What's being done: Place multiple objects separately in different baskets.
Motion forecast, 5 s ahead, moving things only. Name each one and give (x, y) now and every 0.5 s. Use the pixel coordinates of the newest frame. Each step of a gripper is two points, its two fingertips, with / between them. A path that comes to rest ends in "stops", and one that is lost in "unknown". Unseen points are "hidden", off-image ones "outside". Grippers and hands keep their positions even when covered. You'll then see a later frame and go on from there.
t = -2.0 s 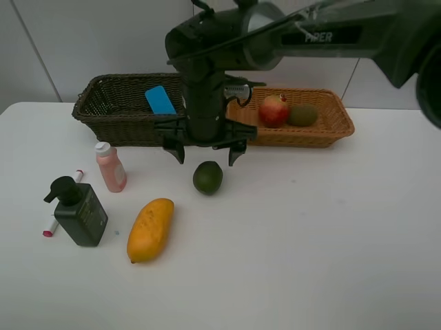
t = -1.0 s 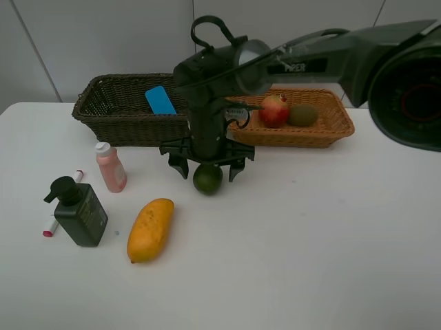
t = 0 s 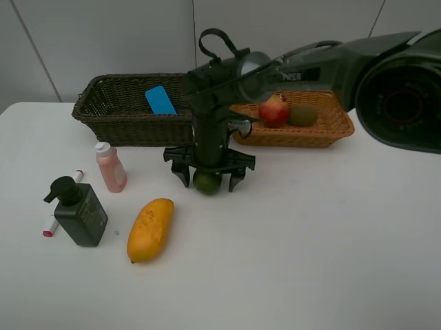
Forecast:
green lime: (207, 177) (208, 177) (214, 168) (232, 144) (250, 121) (288, 104) (320, 93) (321, 95) (320, 105) (319, 114) (323, 115)
brown kiwi: (302, 115) (302, 115) (302, 115) (302, 115) (302, 115) (302, 115) (302, 115) (302, 114) (300, 110) (299, 107) (299, 107)
right gripper: (187, 187)/(231, 192) (192, 188)/(223, 192) (198, 178)/(230, 182) (215, 154)/(248, 158) (232, 129)/(267, 133) (270, 109)/(305, 114) (302, 99)/(334, 103) (302, 99)/(334, 102) (298, 101)/(335, 105) (294, 104)/(335, 108) (293, 106)/(334, 110)

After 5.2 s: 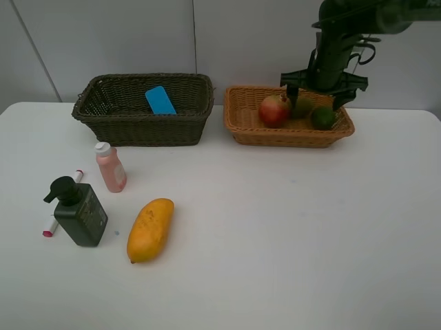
right gripper: (293, 107)/(334, 111) (277, 96)/(321, 98) (272, 90)/(319, 85) (298, 92)/(351, 80) (380, 133)/(414, 119) (440, 179)/(440, 168) outside outside outside outside outside

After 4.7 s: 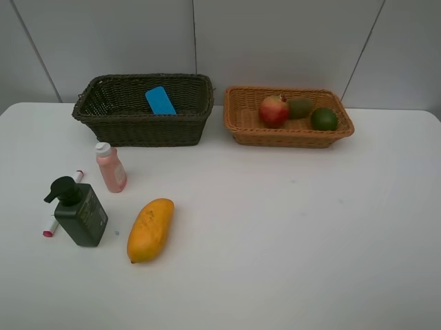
left gripper: outside outside outside outside outside outside (0, 155)/(11, 154) (3, 169)/(43, 168) (15, 182)/(55, 179) (28, 194)/(68, 191) (38, 204)/(78, 200)

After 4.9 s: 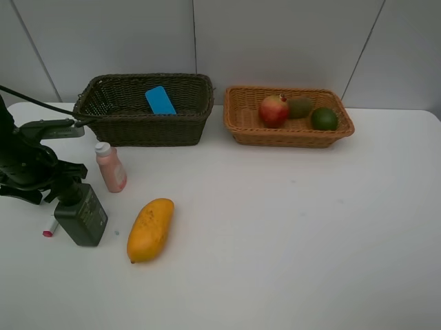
white marker with red ends: (63, 204) (63, 204) (63, 204) (63, 204) (62, 201) (57, 186) (52, 171) (50, 105) (72, 36) (128, 39) (142, 57)
left gripper: (39, 204)/(78, 200) (38, 206)/(78, 202) (45, 207)/(73, 204) (51, 209)/(68, 206) (55, 206)/(64, 205) (50, 192)/(61, 191) (46, 178)/(58, 177) (44, 112)/(57, 112) (66, 43)/(79, 44) (123, 48)/(133, 50) (136, 67)/(146, 68)

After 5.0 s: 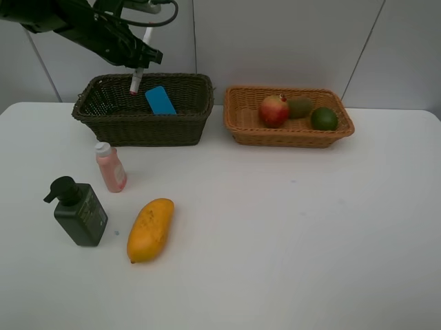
white marker with red ends: (142, 57) (142, 57) (146, 71) (150, 92) (151, 101) stops
left gripper: (136, 67)/(146, 68) (136, 68)/(146, 68) (138, 71)/(150, 71) (133, 77)/(157, 79) (126, 81)/(161, 84) (117, 85)/(156, 86) (101, 106)/(143, 104) (88, 147)/(131, 145) (91, 160)/(133, 160) (94, 169)/(135, 169) (97, 169)/(131, 170)

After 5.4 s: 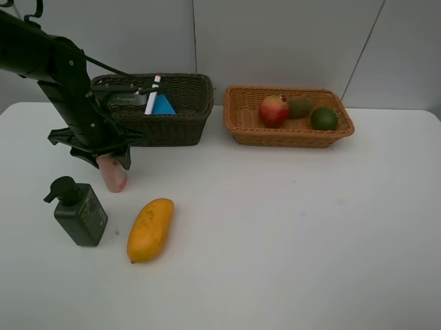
pink bottle with white cap: (111, 168) (113, 168) (113, 167) (112, 168) (109, 151) (114, 107) (124, 83) (129, 79) (127, 90) (128, 97) (130, 100)
left gripper: (99, 169)/(128, 170) (102, 167)/(124, 169) (103, 166)/(124, 168) (100, 167)/(123, 169) (98, 149)/(120, 152) (99, 104)/(125, 108) (111, 79)/(134, 84) (119, 75)/(138, 79) (116, 86)/(134, 90) (113, 91)/(137, 94) (112, 91)/(141, 92)

